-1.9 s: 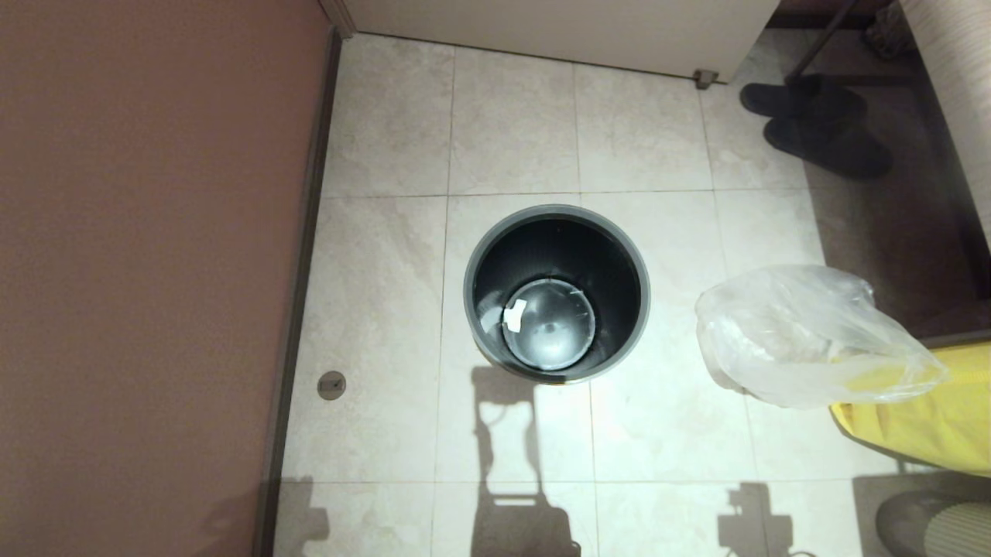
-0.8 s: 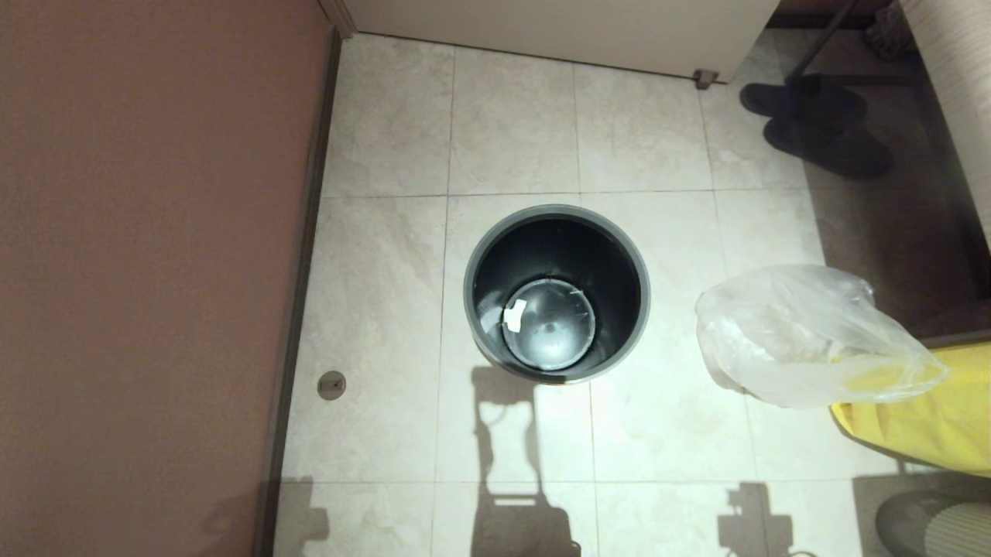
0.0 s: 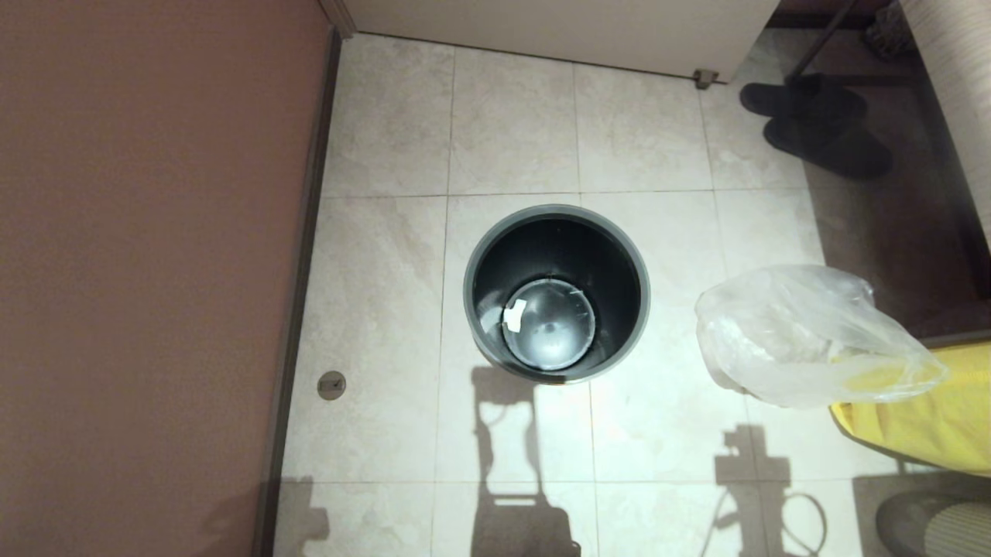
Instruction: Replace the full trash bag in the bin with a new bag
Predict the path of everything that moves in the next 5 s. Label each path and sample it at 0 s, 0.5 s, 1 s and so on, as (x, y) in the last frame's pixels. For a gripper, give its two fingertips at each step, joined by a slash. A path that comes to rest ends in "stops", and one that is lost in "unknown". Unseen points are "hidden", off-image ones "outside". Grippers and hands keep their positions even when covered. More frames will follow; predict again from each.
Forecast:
clear plastic trash bag: (808, 336) (808, 336) (808, 336) (808, 336) (808, 336) (808, 336) (808, 336) (806, 338) (808, 338) (849, 346) (865, 306)
robot's right gripper: outside outside outside (917, 341)/(943, 347) (905, 350)/(981, 367) (880, 349)/(968, 381) (852, 357)/(941, 392) (867, 374)/(922, 396) (901, 386)/(903, 387) (955, 375)/(958, 376) outside

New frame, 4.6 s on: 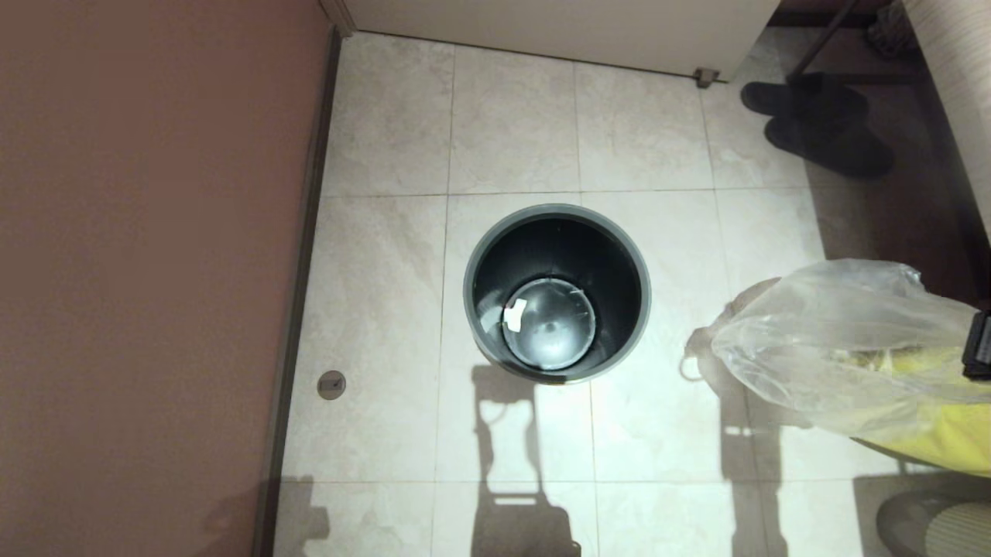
clear plastic trash bag: (858, 348) (867, 296) (876, 244) (858, 203) (783, 183) (712, 191) (660, 205) (629, 195) (600, 216) (583, 243) (582, 251)
robot's left gripper: outside outside outside outside outside outside outside outside outside outside (72, 388)/(74, 389)
robot's right gripper: (972, 371)/(974, 372) outside outside outside outside (909, 43)/(907, 48) outside outside (666, 136)/(666, 138) (607, 251)/(607, 251) (618, 254)/(619, 254)

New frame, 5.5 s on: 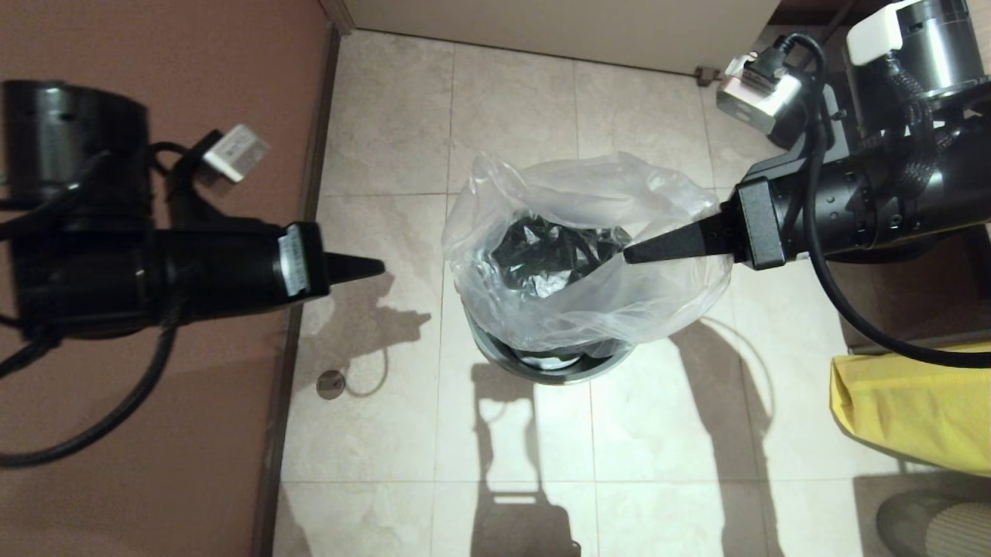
clear plastic trash bag: (582, 251) (582, 251) (578, 251) (574, 252) (574, 252) (575, 249) (584, 249) (579, 253) (567, 234) (566, 252) (561, 257)
robot's left gripper: (378, 268)/(379, 268) (479, 247)/(510, 237) (470, 243)/(528, 248) (460, 218)/(528, 232) (454, 213)/(522, 235) (463, 211)/(482, 217) (454, 212)/(455, 213) (418, 216)/(420, 216) (414, 170)/(415, 170) (429, 209)/(430, 209) (436, 212)/(437, 212)
robot's right gripper: (622, 253)/(623, 253) (618, 255)/(619, 255) (607, 261)/(608, 261) (601, 267)/(601, 267) (597, 253)/(598, 253) (600, 246)/(601, 246) (617, 241)/(618, 241) (669, 263)/(670, 263) (654, 241)/(654, 240) (636, 272)/(637, 272) (636, 268)/(637, 268)

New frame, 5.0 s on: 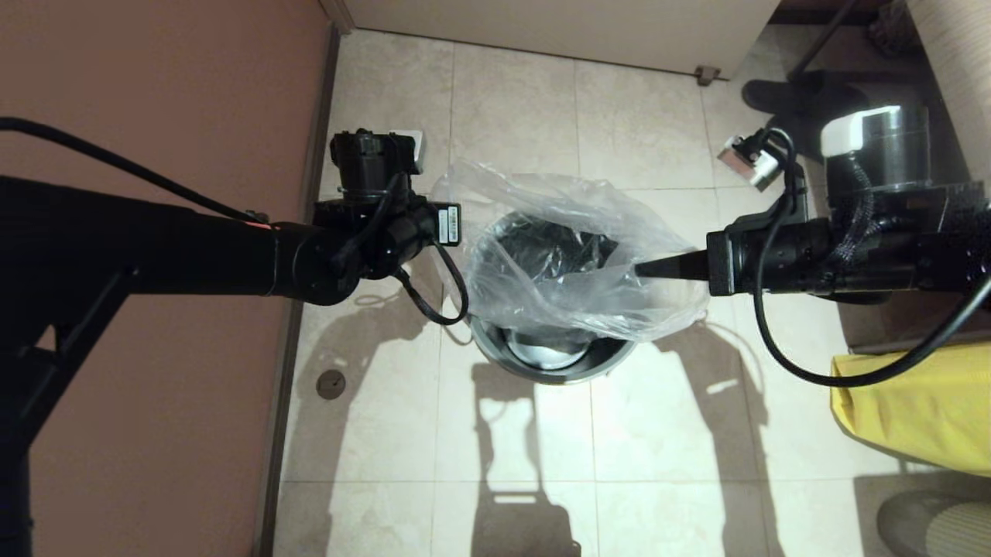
clear plastic trash bag: (561, 257) (566, 276) (569, 289) (565, 300) (560, 299) (557, 299) (560, 308) (558, 316) (561, 310) (561, 298) (561, 281)
robot's left gripper: (436, 212)/(437, 212) (443, 250)/(444, 250) (448, 275)/(449, 275) (439, 303)/(440, 304) (416, 308)/(417, 308) (417, 289)/(418, 289) (408, 326)/(410, 326) (395, 350)/(396, 350) (402, 309)/(404, 309) (403, 314)/(405, 314) (404, 273)/(405, 273)
robot's right gripper: (636, 268)/(637, 268) (653, 312)/(654, 312) (656, 346)/(657, 346) (661, 364)/(662, 364) (644, 366)/(645, 366) (651, 357)/(652, 357) (668, 381)/(669, 381) (675, 397)/(676, 397) (669, 376)/(670, 376) (672, 383)/(673, 383) (655, 332)/(656, 332)

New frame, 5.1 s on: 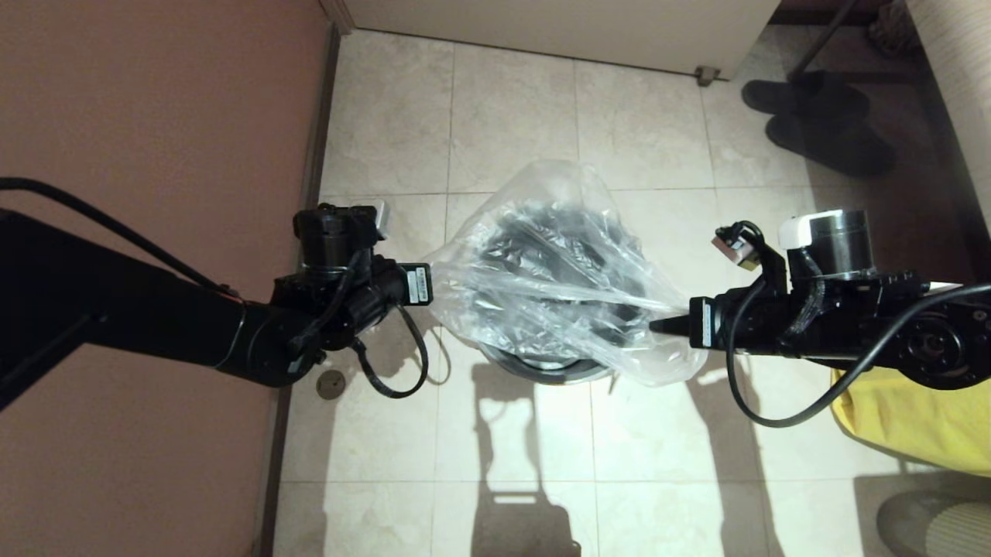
clear plastic trash bag: (561, 277) (561, 270) (563, 276) (567, 277) (568, 278) (568, 279) (569, 279) (569, 280) (567, 285) (566, 292) (565, 302)
robot's left gripper: (411, 269)/(412, 269) (428, 278)/(430, 278) (400, 256)/(441, 257) (385, 256)/(449, 255) (437, 279)/(510, 259) (431, 349)/(514, 327) (461, 337)/(537, 316) (467, 327)/(527, 310) (490, 316)/(492, 316) (487, 362)/(489, 361) (500, 414)/(501, 414)
robot's right gripper: (651, 326)/(652, 326) (653, 331)/(654, 331) (646, 313)/(668, 320) (639, 309)/(679, 320) (637, 315)/(684, 327) (634, 319)/(684, 331) (629, 324)/(680, 335) (631, 324)/(682, 334) (633, 324)/(684, 334) (634, 325)/(687, 335) (630, 341)/(683, 350)

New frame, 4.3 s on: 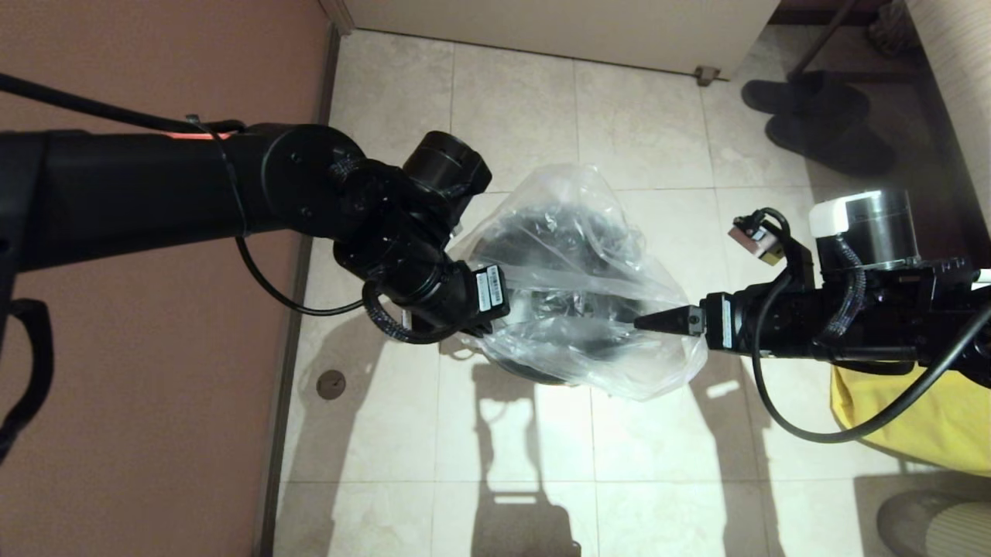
clear plastic trash bag: (567, 288) (566, 297) (564, 307) (564, 309) (568, 302) (567, 309) (571, 317) stops
robot's left gripper: (486, 331)/(488, 331) (493, 394)/(495, 394) (507, 430)/(508, 430) (513, 433)/(514, 433) (511, 432)/(512, 431) (518, 412)/(520, 412) (523, 416)/(524, 416) (520, 417)/(522, 417) (515, 401)/(517, 401) (530, 404)/(532, 404) (535, 410)/(536, 410)
robot's right gripper: (633, 323)/(685, 333) (633, 339)/(686, 348) (626, 341)/(677, 350) (638, 312)/(680, 340) (662, 303)/(698, 335) (650, 371)/(690, 378) (662, 422)/(701, 411) (659, 460)/(697, 442) (648, 454)/(686, 436) (644, 450)/(683, 433) (642, 436)/(681, 424)

